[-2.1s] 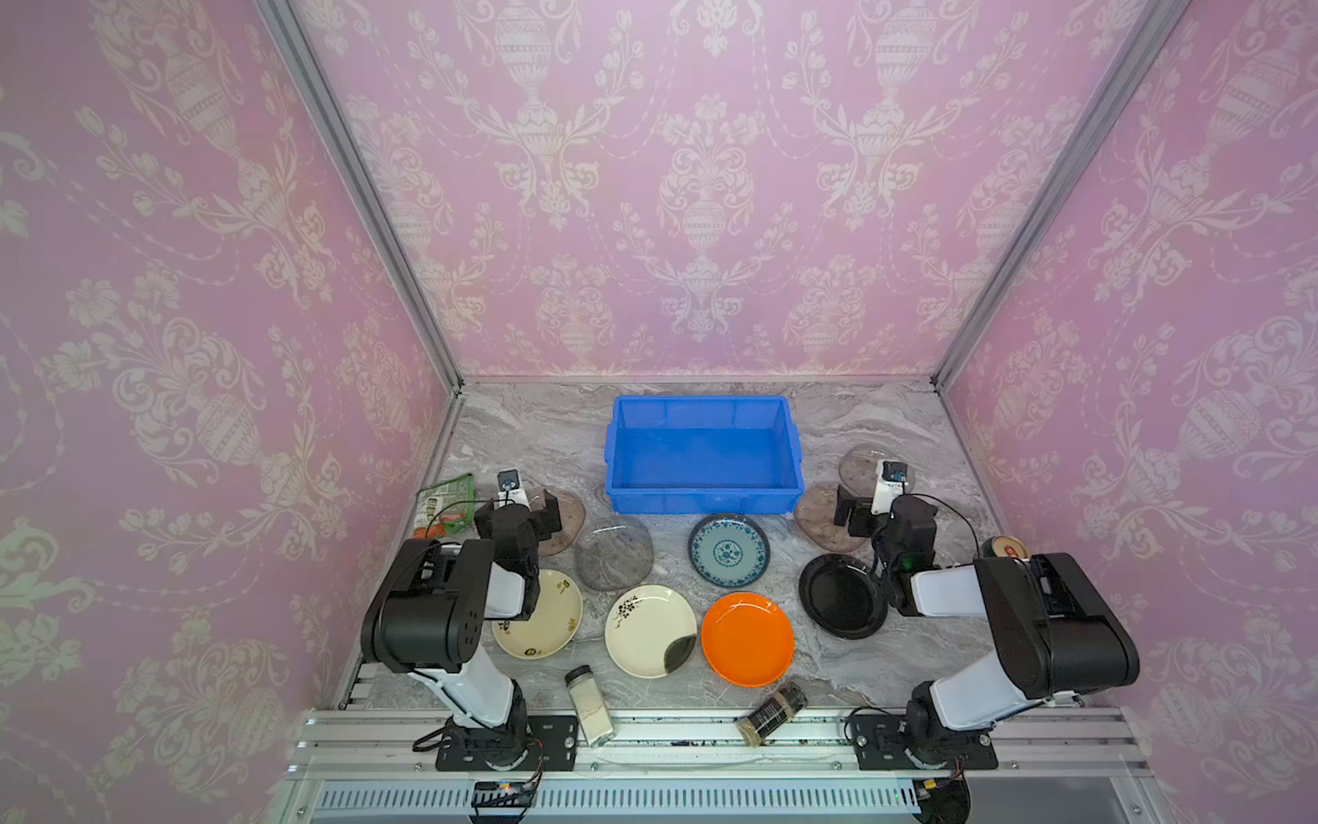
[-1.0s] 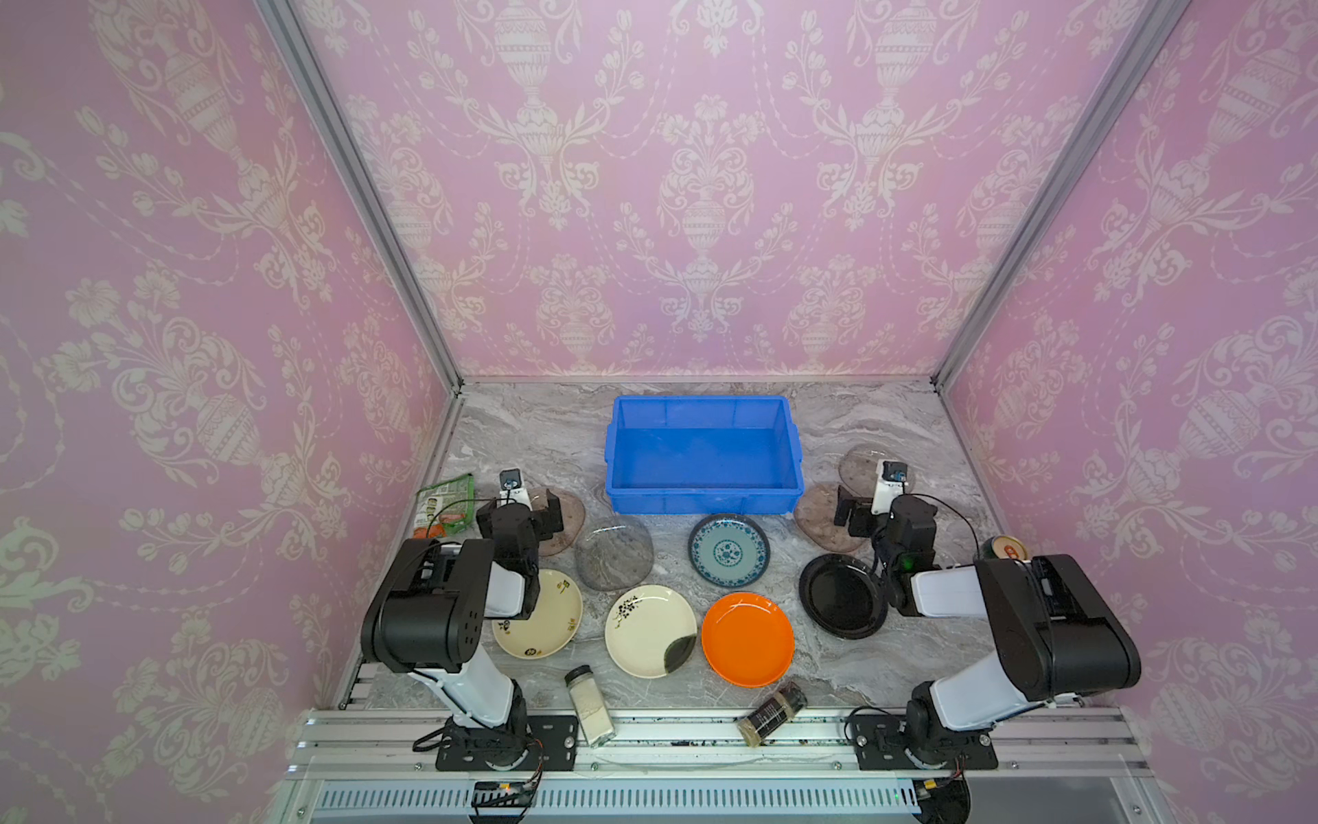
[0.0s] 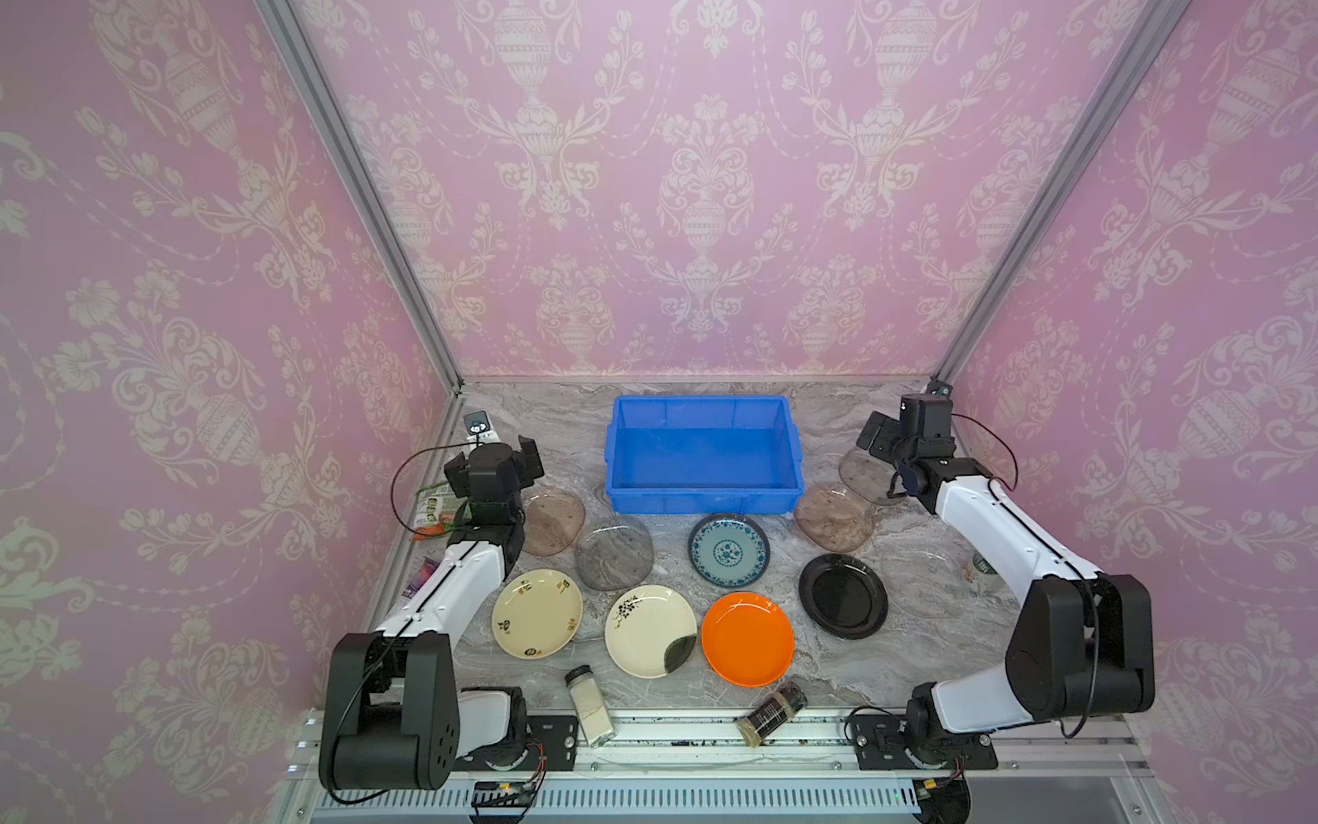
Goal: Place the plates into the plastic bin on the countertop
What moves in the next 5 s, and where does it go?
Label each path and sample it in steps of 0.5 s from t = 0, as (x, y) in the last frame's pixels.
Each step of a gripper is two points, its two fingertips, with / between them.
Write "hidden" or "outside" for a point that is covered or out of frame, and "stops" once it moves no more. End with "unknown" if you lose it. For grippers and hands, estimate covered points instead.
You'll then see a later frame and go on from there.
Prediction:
smoky clear glass plate: (875, 474) (875, 474) (875, 474) (875, 474) (875, 474) (875, 474) (894, 443) (846, 421) (741, 428) (722, 435) (719, 435)
robot's left gripper: (466, 456)/(520, 440) (507, 423)/(557, 407) (585, 421)/(630, 412) (614, 423)/(656, 416) (620, 427)/(661, 419) (621, 425)/(662, 418) (622, 422)/(663, 414) (644, 424)/(682, 418) (663, 425)/(688, 419) (675, 430)/(690, 426) (690, 426)/(691, 425)
robot's right gripper: (875, 425)/(924, 446) (913, 444)/(945, 467) (917, 466)/(938, 484) (910, 492)/(920, 502) (904, 488)/(913, 498) (905, 491)/(905, 491) (919, 477)/(919, 477) (873, 403)/(873, 403) (775, 425)/(775, 425) (755, 427)/(755, 427) (752, 425)/(761, 427)

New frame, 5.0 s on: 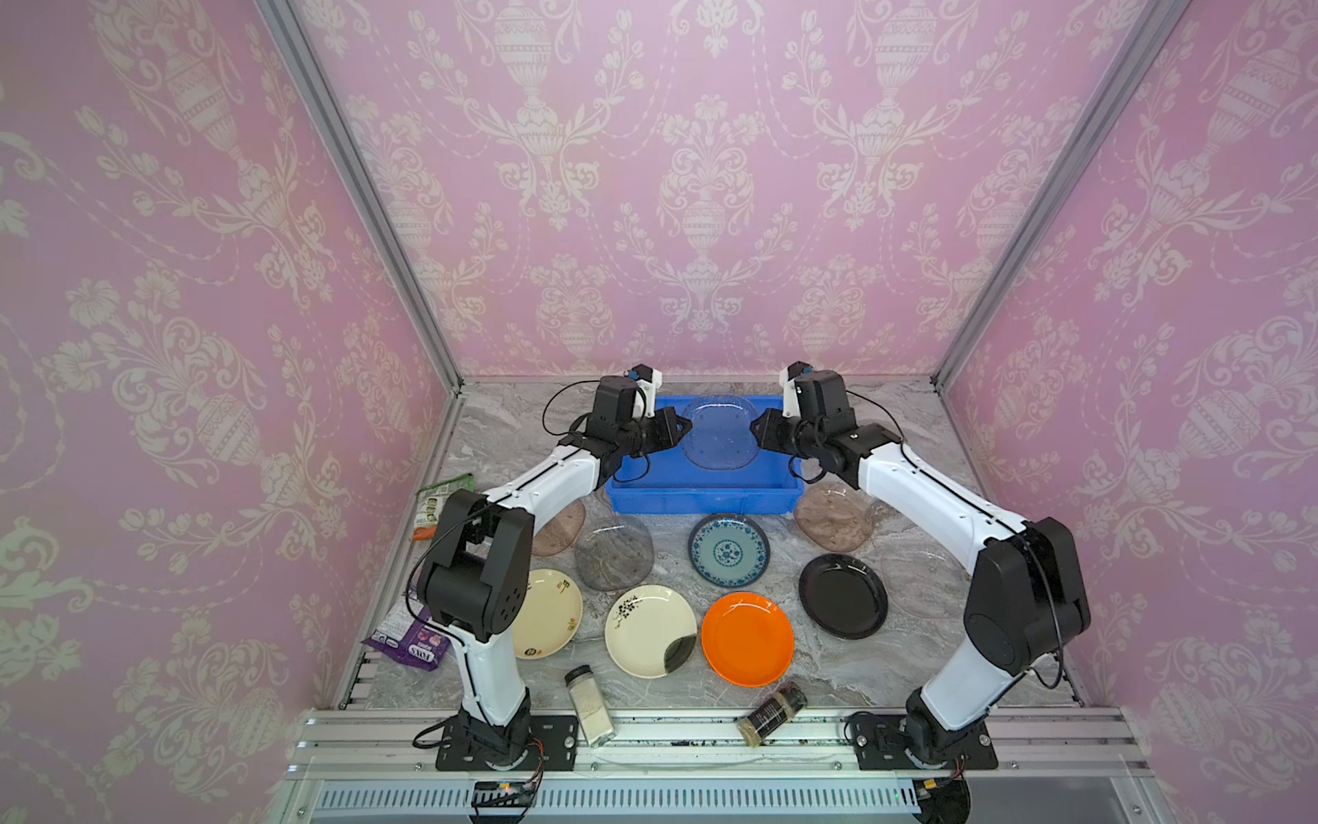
smoky clear glass plate: (719, 435) (730, 436) (739, 447) (744, 453) stops
robot's left gripper: (690, 426)/(691, 425) (702, 424)/(703, 424) (710, 440)/(711, 440) (714, 450)/(715, 450) (709, 452)/(722, 447) (690, 439)/(731, 432) (681, 399)/(726, 396) (674, 437)/(718, 435) stops
robot's right gripper: (752, 425)/(761, 427) (838, 414)/(857, 424) (847, 433)/(864, 443) (845, 439)/(861, 449) (845, 440)/(861, 450) (847, 460)/(862, 469) (801, 539)/(813, 545) (777, 550)/(786, 557) (760, 552)/(768, 558) (760, 553)/(760, 554) (776, 554)/(777, 554)

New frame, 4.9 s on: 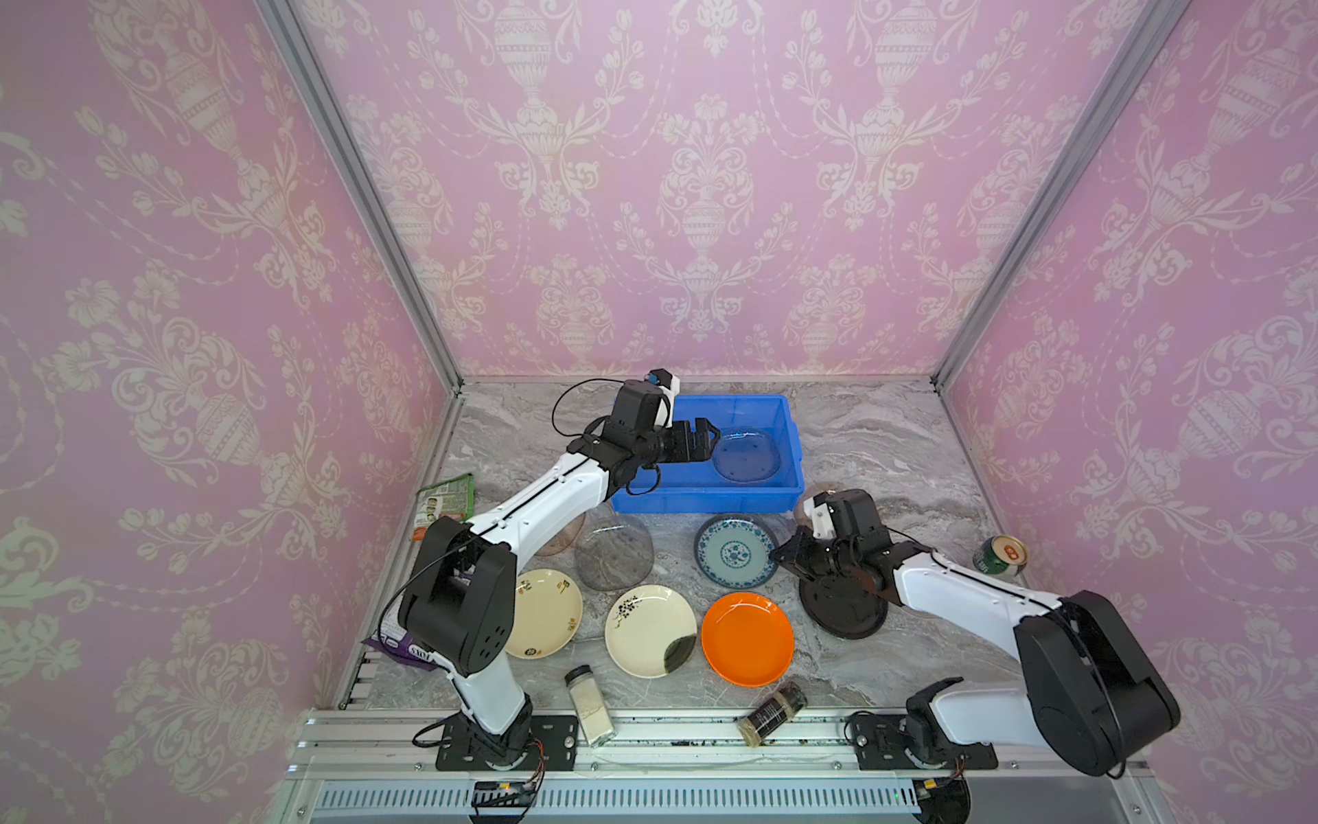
blue patterned plate: (737, 552) (745, 517) (734, 461) (712, 432) (680, 437) (660, 449) stops
robot's left gripper: (675, 438)/(718, 435) (676, 438)/(712, 436) (671, 447)/(700, 443) (660, 445)/(682, 439) (619, 434)/(644, 425) (618, 438)/(644, 427) (616, 439)/(646, 427) (642, 447)/(676, 440) (736, 508)/(769, 516) (772, 556)/(803, 569) (787, 566)/(813, 576)
robot's right gripper: (771, 556)/(771, 557) (785, 520)/(785, 520) (771, 461)/(772, 462) (747, 436)/(747, 436) (713, 433)/(714, 434) (688, 449)/(688, 449) (683, 449)/(695, 454) (711, 408)/(725, 414) (820, 431)/(835, 438) (829, 461)/(842, 468) (830, 464)/(843, 471)

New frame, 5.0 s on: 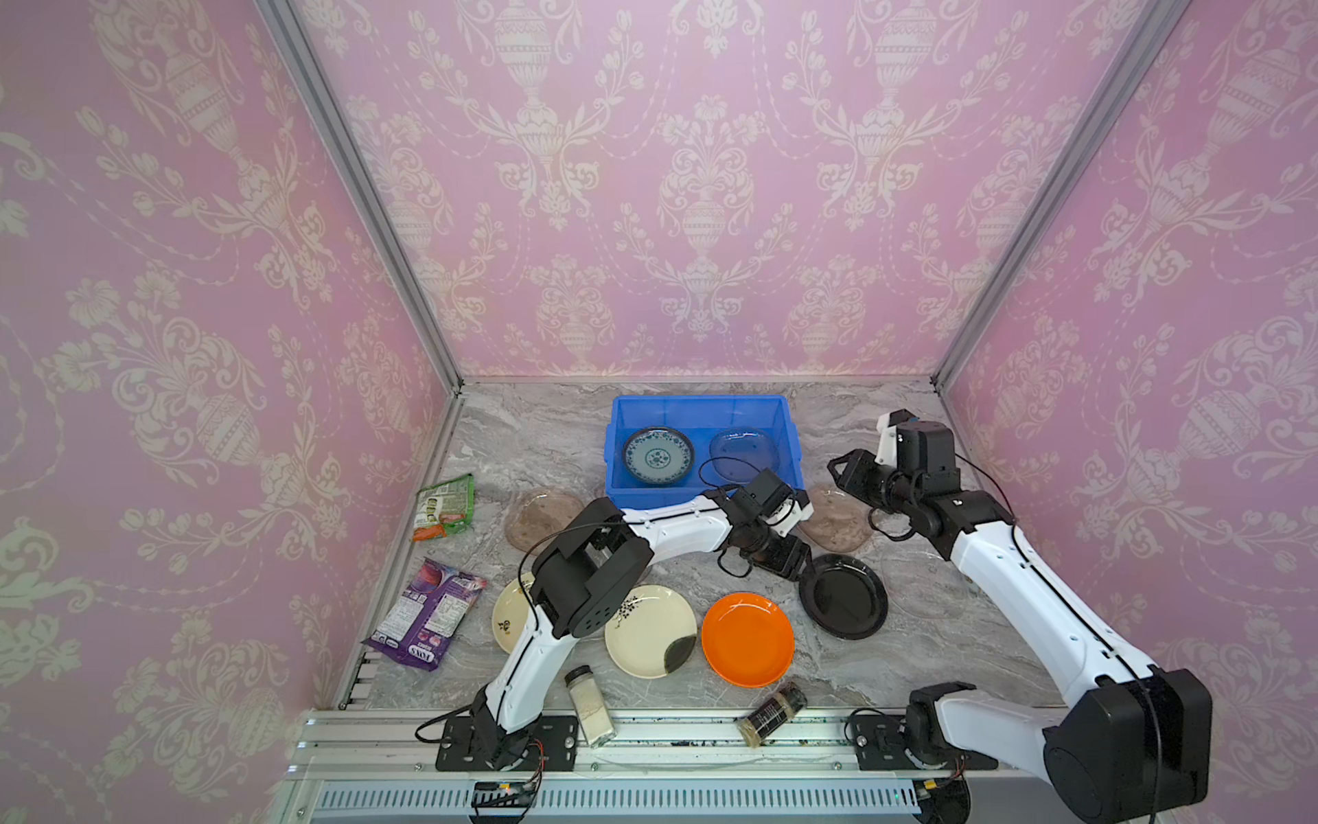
black plate: (842, 595) (842, 595) (843, 596) (845, 594) (835, 575) (775, 496) (752, 452) (736, 428) (691, 433) (666, 439) (657, 443)
robot's left gripper: (788, 567)/(813, 577) (798, 575)/(819, 582) (806, 578)/(820, 582) (807, 582)/(812, 584) (795, 563)/(797, 564) (736, 480)/(737, 480) (712, 451)/(713, 450) (693, 457)/(710, 449) (631, 440)/(674, 431) (630, 447)/(674, 438) (630, 450)/(673, 442)
robot's right gripper: (830, 464)/(844, 471) (834, 467)/(846, 475) (834, 470)/(846, 477) (836, 469)/(848, 476) (832, 465)/(844, 473) (835, 441)/(850, 450) (789, 448)/(804, 455) (772, 443)/(773, 443) (719, 433)/(719, 433) (691, 440)/(691, 441) (685, 442)/(686, 443)

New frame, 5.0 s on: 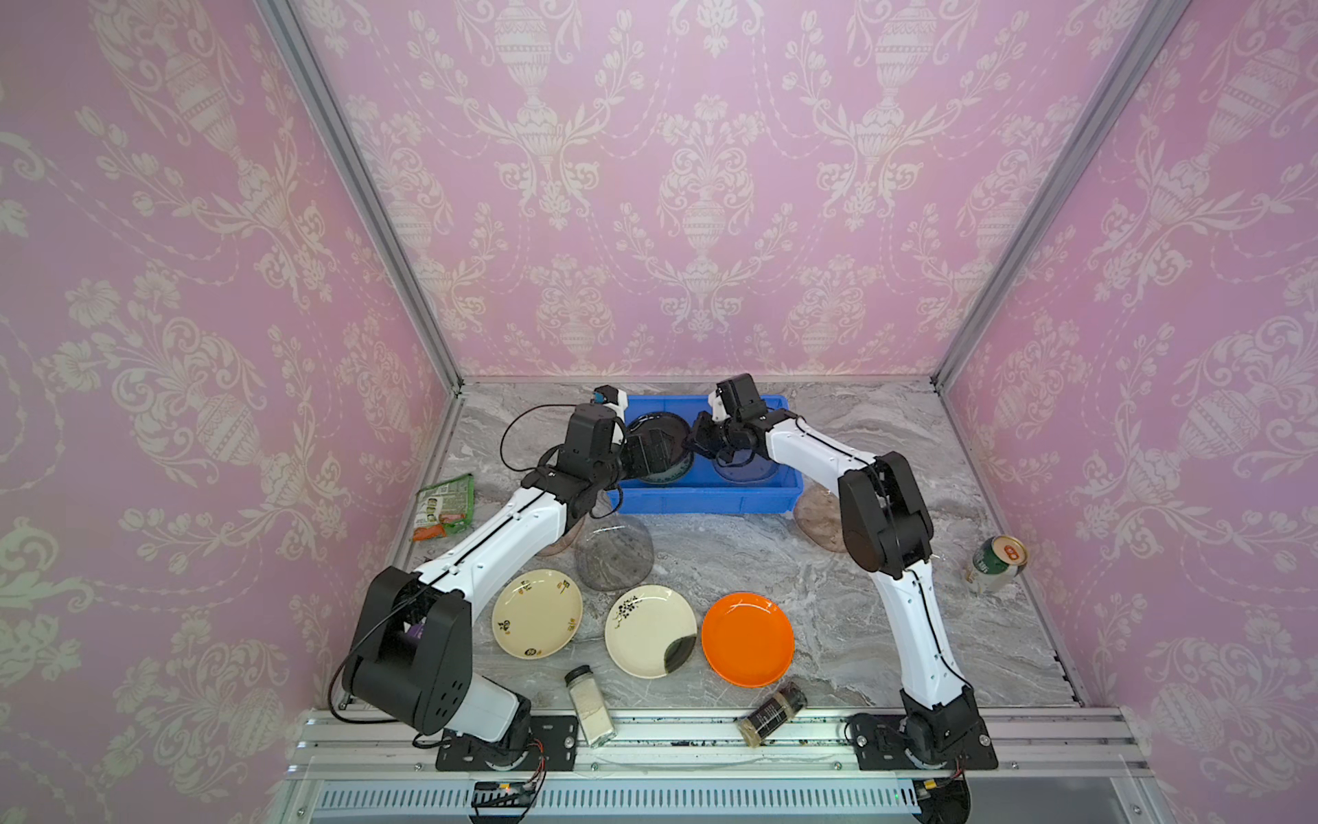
robot's left gripper: (630, 450)/(673, 442) (629, 450)/(673, 442) (628, 458)/(672, 450) (629, 460)/(672, 452) (632, 462)/(675, 455) (740, 505)/(777, 509) (833, 541)/(861, 541) (857, 578)/(880, 577) (874, 586)/(896, 584) stops
robot's right gripper: (684, 442)/(685, 443) (685, 445)/(691, 449) (688, 446)/(696, 450) (684, 450)/(694, 454) (694, 452)/(710, 457) (842, 380)/(859, 390) (859, 405)/(873, 416) (868, 416)/(880, 426) (872, 417)/(883, 427) (877, 419)/(887, 429) (879, 425)/(889, 435)

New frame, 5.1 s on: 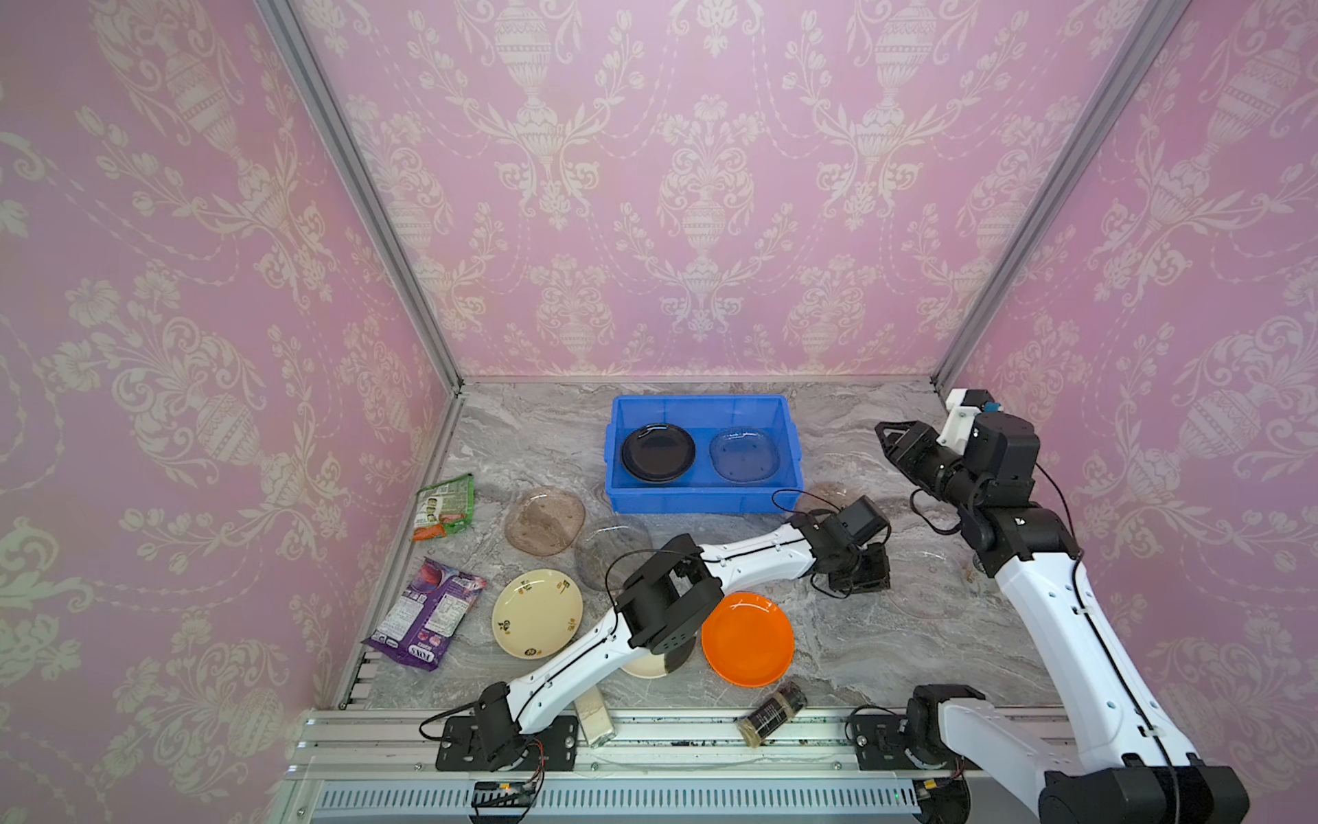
colorless transparent plate: (925, 587) (912, 583) (892, 563) (833, 503) (753, 441) (729, 427) (728, 428) (748, 441) (750, 451) stops
robot's left gripper: (880, 587)/(888, 585) (880, 583)/(882, 582) (848, 564)/(850, 564) (794, 496)/(795, 495) (707, 446)/(708, 445) (691, 437)/(692, 436) (692, 434)/(693, 433) (715, 445)/(717, 444) (716, 448)/(717, 447) (708, 455)/(719, 452) (696, 430)/(736, 417)
robot's right gripper: (879, 425)/(889, 435) (878, 427)/(887, 437) (878, 429)/(887, 439) (892, 383)/(900, 392) (827, 393)/(841, 403) (759, 401)/(772, 407) (774, 396)/(787, 404) (794, 399)/(806, 408) (797, 395)/(809, 405) stops

